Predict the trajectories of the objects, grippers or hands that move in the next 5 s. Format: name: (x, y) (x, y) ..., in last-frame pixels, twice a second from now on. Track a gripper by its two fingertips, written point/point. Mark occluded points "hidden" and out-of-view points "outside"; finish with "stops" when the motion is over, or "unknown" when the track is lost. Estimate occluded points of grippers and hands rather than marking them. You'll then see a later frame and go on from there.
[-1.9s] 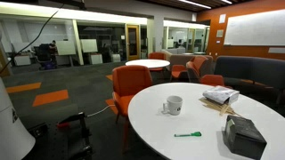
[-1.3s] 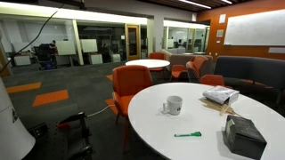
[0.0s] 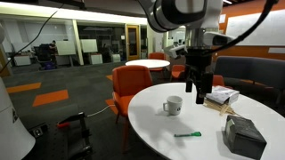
green marker: (188, 135) (188, 135) (188, 135) (188, 135) (189, 130) (192, 121) (194, 112) (194, 100) (196, 91) (193, 82) (192, 80)
gripper: (200, 103)/(189, 92) (203, 122)/(193, 110) (200, 130)/(193, 121) (199, 136)/(193, 128) (197, 137)/(192, 130) (196, 135)/(195, 133) (204, 116)/(203, 115) (199, 98)/(197, 97) (203, 88)/(202, 88) (199, 76)/(198, 76) (198, 77)/(197, 78)

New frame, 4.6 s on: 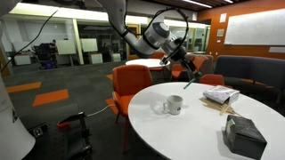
green marker: (192, 80) (192, 79) (191, 78) (190, 78) (183, 80) (176, 82) (176, 89) (176, 97) (176, 103) stops
gripper: (198, 76)/(197, 76) (198, 77)/(198, 77) (198, 75)/(198, 76) (193, 70)/(194, 70) (182, 67)/(183, 67) (178, 76)/(178, 76) (180, 83)/(180, 83) (178, 87)/(179, 87) (176, 85)/(179, 84) (181, 76)/(184, 76) (193, 75)/(192, 74)

